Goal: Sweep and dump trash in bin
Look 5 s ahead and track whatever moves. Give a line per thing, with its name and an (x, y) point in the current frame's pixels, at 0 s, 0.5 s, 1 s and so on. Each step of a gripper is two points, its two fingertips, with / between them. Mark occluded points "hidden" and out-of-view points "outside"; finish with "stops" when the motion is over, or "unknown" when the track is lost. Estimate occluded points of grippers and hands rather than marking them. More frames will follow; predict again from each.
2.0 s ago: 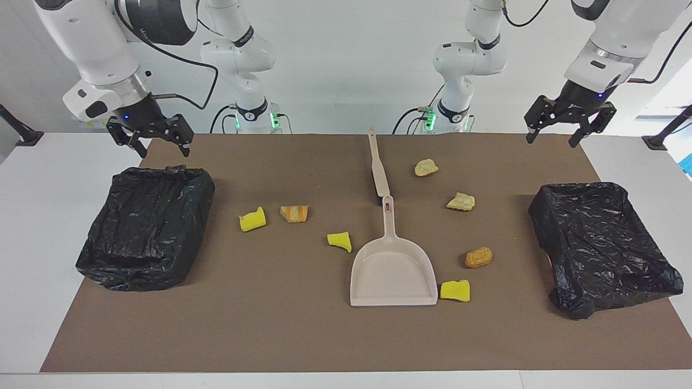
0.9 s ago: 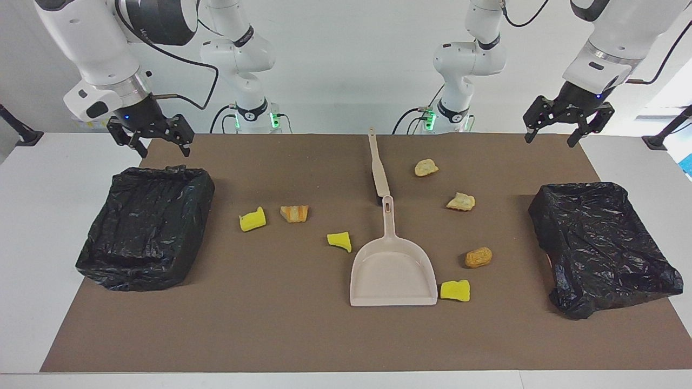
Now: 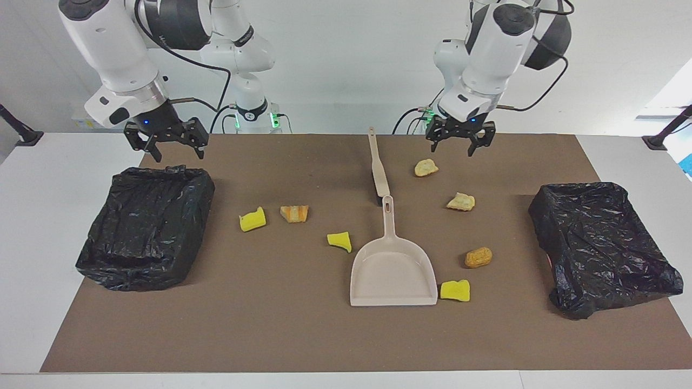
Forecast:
beige hand brush: (378, 169) (378, 169) (378, 169) (378, 169) (380, 168) (391, 164) (432, 174) (453, 165) (453, 156) (435, 148) (427, 152)
yellow sponge piece: (455, 291) (455, 291) (455, 291) (455, 291) (455, 291) (455, 291) (455, 291) (455, 291) (455, 291) (468, 287) (538, 268)
robot's left gripper: (437, 150)/(471, 154) (388, 151)/(418, 155) (367, 151)/(392, 154) (363, 146)/(387, 149) (370, 149)/(380, 150) (384, 149)/(391, 150) (417, 151)/(425, 150) (431, 146)/(438, 142) (420, 141)/(424, 136) (404, 143)/(406, 136) (395, 148)/(395, 142)
robot's right gripper: (161, 159)/(200, 156) (186, 172)/(224, 167) (255, 196)/(291, 191) (311, 213)/(345, 209) (349, 221)/(381, 218) (366, 223)/(395, 220) (369, 222)/(395, 220) (371, 223)/(392, 221) (380, 219)/(400, 216) (381, 222)/(393, 220) (370, 227)/(380, 225)

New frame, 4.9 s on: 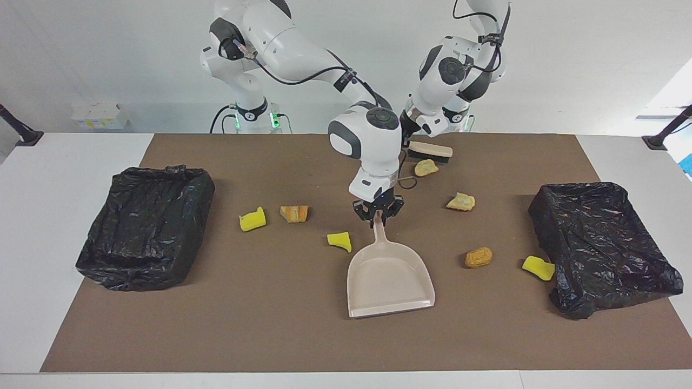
beige dustpan: (388, 272) (378, 266) (362, 246) (359, 231) (372, 228) (368, 227) stops
beige hand brush: (425, 150) (436, 163) (444, 175) (464, 186) (505, 207) (521, 227) (530, 234) (518, 232) (480, 228) (487, 222) (522, 245)
pale bread piece: (426, 168) (428, 177) (436, 193) (440, 201) stops
brown bread roll: (478, 257) (478, 257) (478, 257) (478, 257) (478, 257) (478, 257) (478, 257) (474, 257) (456, 256) stops
yellow sponge piece: (538, 268) (538, 268) (538, 268) (538, 268) (538, 268) (539, 268) (538, 268) (532, 267) (500, 265) (492, 265) (492, 265)
robot's left gripper: (394, 146)/(394, 140) (406, 162)/(406, 156) (417, 178)/(419, 172) (434, 167)/(439, 163) (485, 183)/(493, 181) (505, 201)/(514, 200) (519, 205)/(529, 204) (504, 206)/(513, 205) (459, 195)/(468, 195) (474, 187)/(483, 187) (518, 217)/(527, 218)
robot's right gripper: (372, 227)/(382, 225) (356, 222)/(367, 220) (316, 211)/(324, 204) (314, 208)/(318, 199) (331, 213)/(333, 204) (325, 221)/(326, 212) stops

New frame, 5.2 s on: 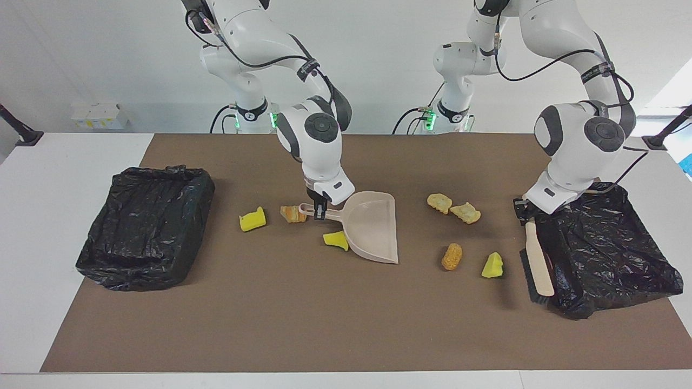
beige hand brush: (535, 256) (519, 258) (514, 256) (441, 235) (404, 222) (428, 201) (462, 197) (481, 198) (480, 197) (458, 202) (420, 213)
pale bread piece: (439, 202) (439, 202) (439, 202) (439, 202) (439, 202) (439, 202) (439, 202) (439, 202) (438, 202) (427, 202) (405, 203)
pale croissant piece: (465, 213) (465, 213) (465, 213) (465, 213) (465, 213) (465, 213) (465, 213) (465, 213) (462, 213) (442, 215) (405, 219)
brown bread roll: (452, 256) (452, 256) (452, 256) (411, 235) (382, 216) (377, 213) (377, 213) (377, 213) (377, 213) (375, 213) (371, 215)
yellow sponge piece: (492, 265) (494, 266) (493, 266) (427, 241) (394, 229) (416, 217) (447, 216) (457, 218) (456, 220) (437, 224) (400, 233)
robot's left gripper: (523, 224)/(533, 224) (507, 226)/(516, 228) (460, 212)/(468, 216) (414, 192)/(421, 196) (411, 175)/(419, 178) (426, 166)/(434, 167) (459, 175)/(466, 174) (482, 177)/(489, 176) (446, 175)/(452, 173) (419, 183)/(426, 181) (393, 192)/(401, 191)

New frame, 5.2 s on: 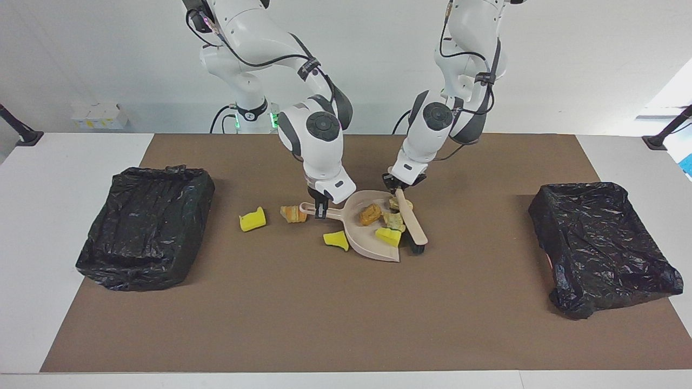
beige dustpan: (365, 225) (364, 225) (363, 225) (361, 223) (356, 218) (354, 217) (351, 216) (349, 217) (350, 215) (354, 210) (357, 210)
beige hand brush: (409, 216) (402, 210) (401, 202) (415, 195) (416, 196) (397, 189) (381, 182) (387, 166) (401, 169) (407, 178) (381, 180)
pale bread piece: (398, 203) (399, 204) (400, 204) (398, 205) (396, 205) (384, 206) (376, 206) (395, 205) (397, 204) (393, 202) (382, 203)
pale croissant piece: (394, 220) (386, 223) (379, 225) (375, 222) (367, 217) (361, 217) (356, 216) (355, 217) (355, 215) (357, 210) (360, 210)
brown bread roll: (370, 215) (360, 215) (351, 215) (350, 213) (344, 209) (342, 208) (339, 207) (338, 207) (338, 206) (341, 202) (344, 202)
yellow sponge piece: (388, 236) (380, 239) (373, 242) (370, 241) (364, 235) (359, 235) (356, 235) (353, 236) (355, 233) (360, 229) (363, 228)
robot's left gripper: (387, 193)/(394, 192) (369, 190)/(377, 190) (389, 174)/(397, 173) (402, 170)/(409, 168) (393, 179)/(399, 176) (369, 178)/(376, 177) (368, 154)/(375, 154) (375, 137)/(382, 137) (396, 149)/(403, 147) (397, 162)/(403, 161) (362, 155)/(369, 155)
robot's right gripper: (321, 219)/(322, 210) (320, 220)/(321, 211) (319, 220)/(320, 211) (317, 218)/(318, 209) (311, 216)/(312, 207) (309, 214)/(309, 205) (306, 213)/(307, 204) (302, 213)/(303, 204) (305, 211)/(306, 202) (309, 209)/(309, 200) (312, 209)/(312, 201)

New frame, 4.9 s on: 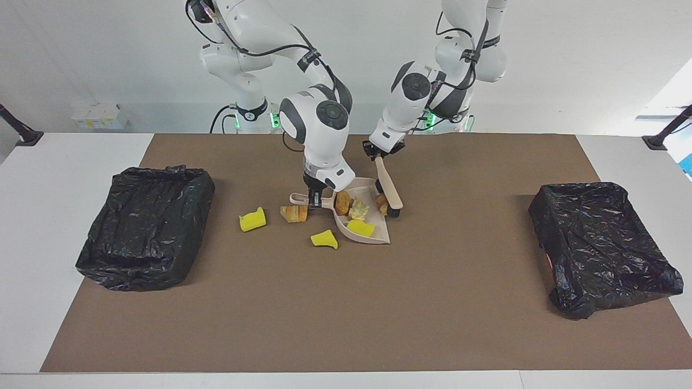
beige dustpan: (356, 210) (360, 211) (360, 213) (358, 219) (332, 212) (280, 203) (201, 201) (149, 202) (111, 204) (94, 197) (85, 194)
beige hand brush: (386, 182) (371, 174) (376, 155) (374, 145) (372, 146) (367, 150) (366, 154) stops
pale bread piece: (384, 203) (379, 202) (380, 204) (380, 209) (355, 199) (303, 188) (225, 186) (180, 188) (144, 194) (159, 191) (168, 189)
pale croissant piece: (359, 210) (362, 212) (364, 212) (362, 218) (337, 211) (287, 204) (207, 201) (157, 201) (119, 204) (123, 203) (149, 215)
brown bread roll: (343, 202) (348, 203) (349, 206) (347, 210) (320, 204) (269, 199) (191, 194) (142, 192) (104, 192) (110, 189) (137, 193)
yellow sponge piece: (361, 228) (365, 229) (365, 232) (362, 240) (337, 234) (286, 228) (201, 225) (146, 226) (108, 227) (103, 221) (103, 221)
robot's left gripper: (372, 159)/(379, 159) (358, 152)/(365, 152) (363, 131)/(371, 131) (363, 124)/(370, 123) (362, 127)/(369, 126) (358, 131)/(365, 130) (356, 134)/(363, 133) (353, 144)/(378, 143) (398, 173)/(429, 175) (464, 173)/(499, 175) (501, 149)/(540, 151)
robot's right gripper: (311, 209)/(311, 200) (316, 210)/(316, 201) (316, 210)/(317, 201) (311, 216)/(312, 207) (279, 214)/(280, 204) (224, 213)/(225, 202) (138, 205)/(142, 195) (86, 197)/(91, 187) (43, 188)/(50, 178) (27, 176)/(33, 166) (21, 171)/(27, 160)

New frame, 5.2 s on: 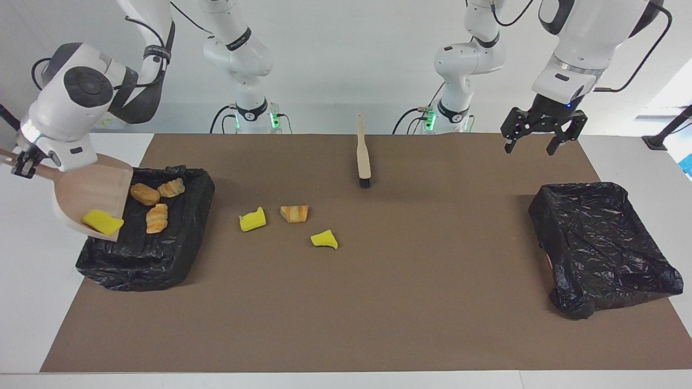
beige dustpan: (82, 193) (75, 187) (72, 184) (90, 186) (133, 191) (182, 202) (232, 209) (289, 215) (351, 229) (392, 247) (386, 256)
yellow sponge piece: (103, 221) (105, 217) (108, 234) (115, 238) stops
robot's left gripper: (509, 150)/(548, 152) (522, 143)/(562, 145) (531, 138)/(571, 140) stops
robot's right gripper: (17, 171)/(22, 159) (14, 161)/(18, 148) (16, 156)/(21, 144) (30, 154)/(35, 143) (67, 163)/(74, 154) (138, 161)/(148, 154) (204, 160)/(215, 156) (274, 163)/(285, 162) (344, 182)/(355, 182) (378, 203)/(388, 202) (371, 207)/(395, 206)

